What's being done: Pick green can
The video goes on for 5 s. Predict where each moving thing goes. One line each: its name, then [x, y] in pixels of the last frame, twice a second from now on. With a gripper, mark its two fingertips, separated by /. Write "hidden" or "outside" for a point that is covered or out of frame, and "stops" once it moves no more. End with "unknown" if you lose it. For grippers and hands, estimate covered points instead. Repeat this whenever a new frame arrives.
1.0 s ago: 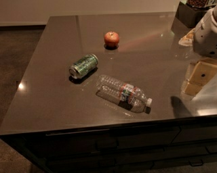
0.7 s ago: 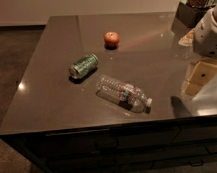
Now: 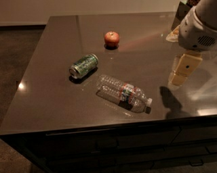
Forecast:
green can: [84, 67] [84, 67] [84, 67] [84, 67] [84, 67] [84, 67] [84, 67] [84, 67] [84, 67] [84, 66] [84, 57]
robot gripper: [166, 40]/[172, 89] [150, 36]/[159, 81] [130, 34]/[144, 76] [110, 33]/[130, 71] [95, 35]/[121, 70] [81, 38]/[112, 69] [73, 44]/[106, 70] [70, 50]/[103, 73] [72, 59]/[100, 77] [77, 59]/[94, 75] [77, 50]/[93, 66]

